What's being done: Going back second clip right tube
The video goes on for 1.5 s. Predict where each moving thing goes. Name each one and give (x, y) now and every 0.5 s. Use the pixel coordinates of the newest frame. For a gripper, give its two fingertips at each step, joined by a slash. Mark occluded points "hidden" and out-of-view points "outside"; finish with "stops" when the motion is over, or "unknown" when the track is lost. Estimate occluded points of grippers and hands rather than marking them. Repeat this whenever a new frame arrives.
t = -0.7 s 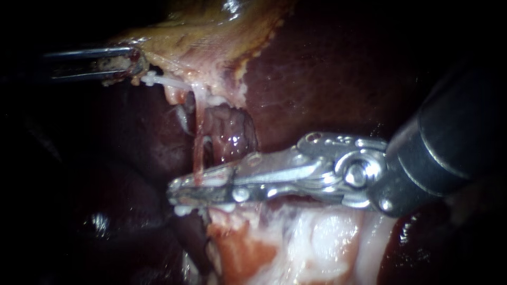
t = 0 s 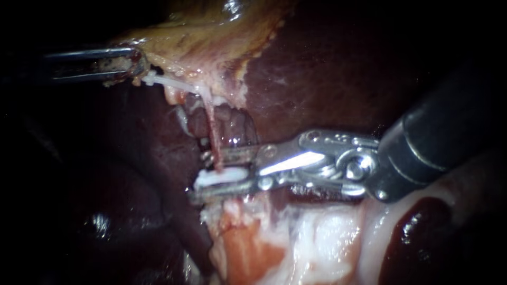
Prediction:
white surgical clip: (221, 177) (222, 177) (230, 182) (239, 188)
yellow gallbladder with attached tube: (210, 46) (210, 46) (222, 50) (236, 55)
left gripper: (141, 54)/(140, 74) (141, 54)/(140, 74) (159, 64)/(157, 83) (181, 77)/(179, 95)
right gripper: (204, 157)/(193, 198) (285, 134)/(276, 187) (314, 129)/(310, 184) (327, 129)/(327, 183)

